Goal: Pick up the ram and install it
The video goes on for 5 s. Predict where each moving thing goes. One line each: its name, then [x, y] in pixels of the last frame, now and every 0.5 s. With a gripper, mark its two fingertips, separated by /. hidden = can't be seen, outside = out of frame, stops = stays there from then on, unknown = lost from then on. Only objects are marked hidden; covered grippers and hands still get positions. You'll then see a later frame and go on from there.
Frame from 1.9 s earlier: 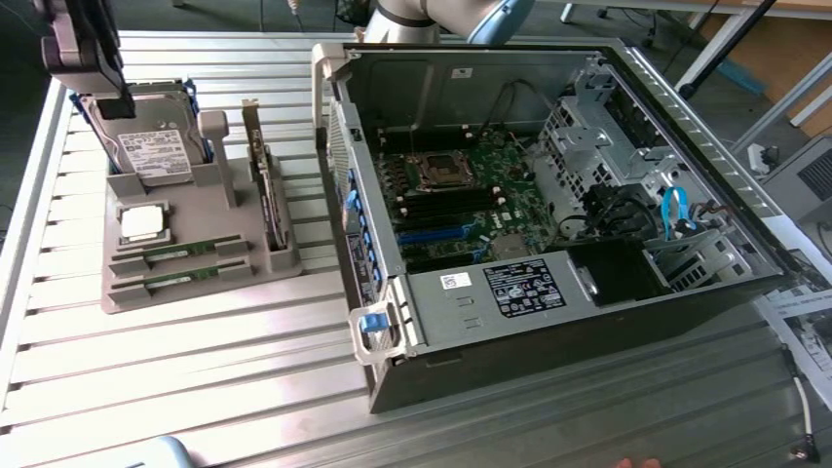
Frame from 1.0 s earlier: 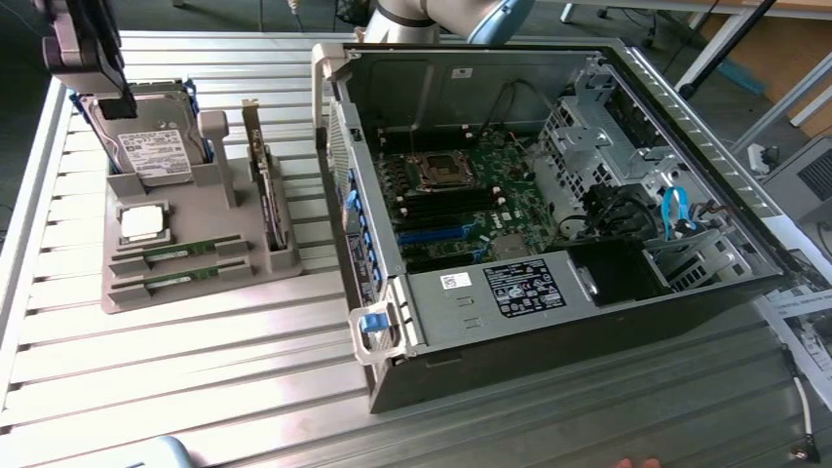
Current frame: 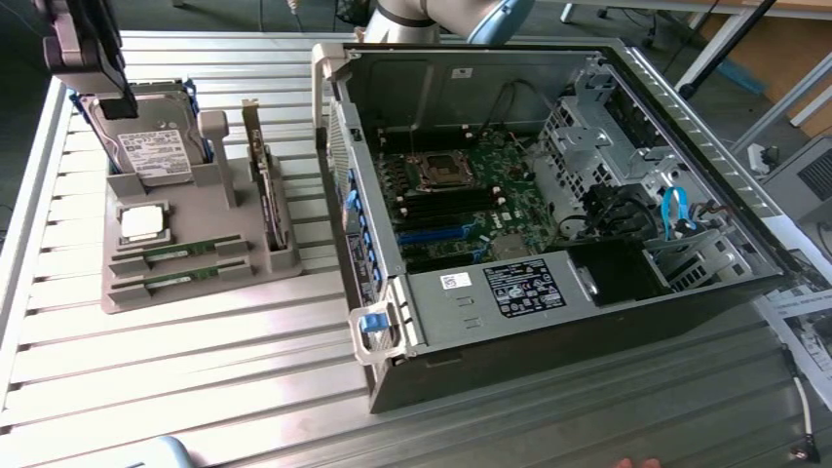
gripper: [122, 108]/[122, 109] [123, 111]/[123, 112] [125, 116]/[125, 117] [127, 121]/[128, 121] [130, 126]/[130, 127] [132, 132]/[132, 132] [135, 139]/[135, 139] [138, 145]/[138, 145] [141, 152]/[141, 153] [143, 158]/[143, 158] [144, 160]/[144, 161]

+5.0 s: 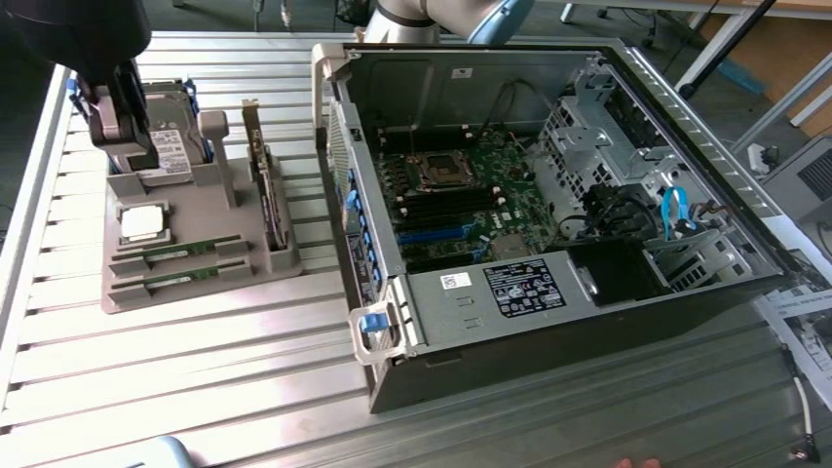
gripper: [144, 160]/[144, 161] [145, 163]/[145, 163] [148, 171]/[148, 172] [151, 176]/[151, 176] [152, 180]/[152, 180] [154, 184]/[154, 185] [156, 188]/[156, 188] [158, 192]/[158, 192] stops

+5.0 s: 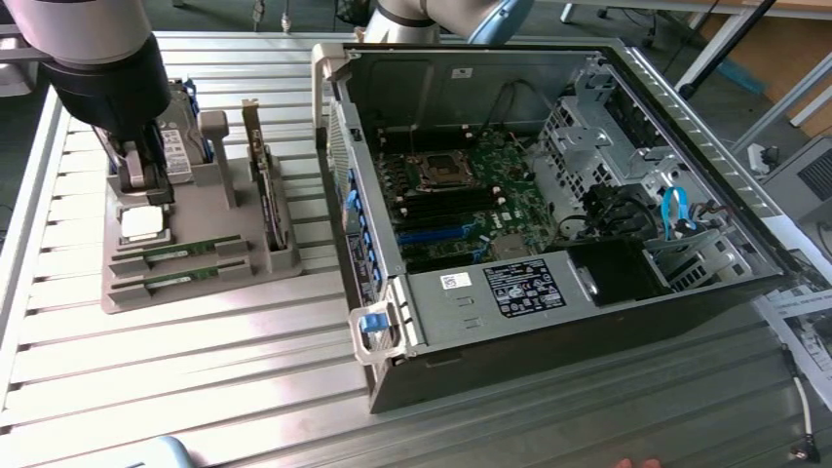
gripper: [159, 196]/[160, 197] [159, 196]/[160, 197] [159, 191]/[160, 202] [159, 191]/[160, 202] [159, 192]/[160, 203] [159, 195]/[160, 206] [159, 198]/[160, 209] [159, 202]/[160, 212] [159, 205]/[160, 216] [159, 209]/[160, 220] [159, 212]/[160, 223]

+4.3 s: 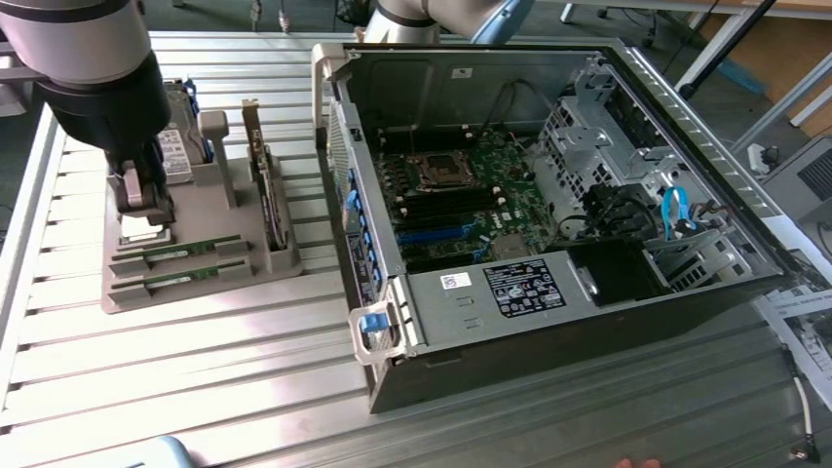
gripper: [159, 207]/[160, 218] [159, 211]/[160, 222] [159, 212]/[160, 224] [159, 212]/[160, 224] [159, 214]/[160, 225] [161, 217]/[162, 228] [162, 220]/[163, 231] [163, 222]/[164, 233] [163, 222]/[164, 233] [163, 225]/[164, 236] [163, 229]/[164, 241]

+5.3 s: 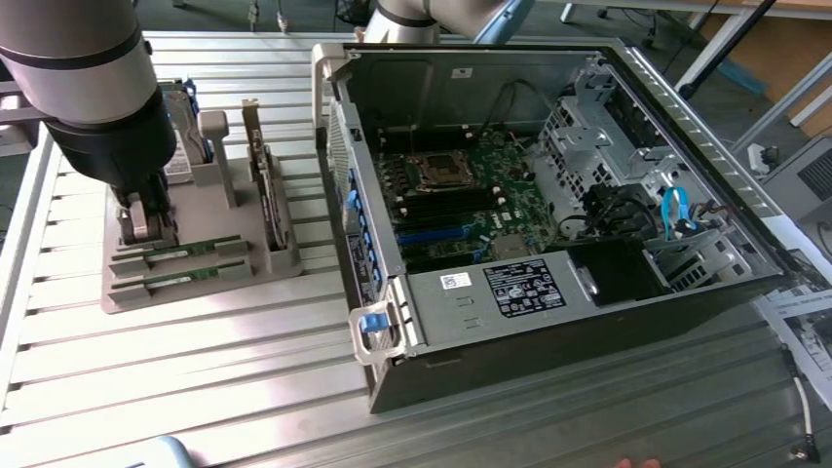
gripper: [162, 232]/[164, 243] [162, 232]/[164, 244] [163, 233]/[164, 244] [164, 235]/[165, 247] [165, 239]/[167, 250] [167, 242]/[168, 253] [167, 243]/[168, 254] [169, 243]/[170, 254] [178, 242]/[179, 253] stops

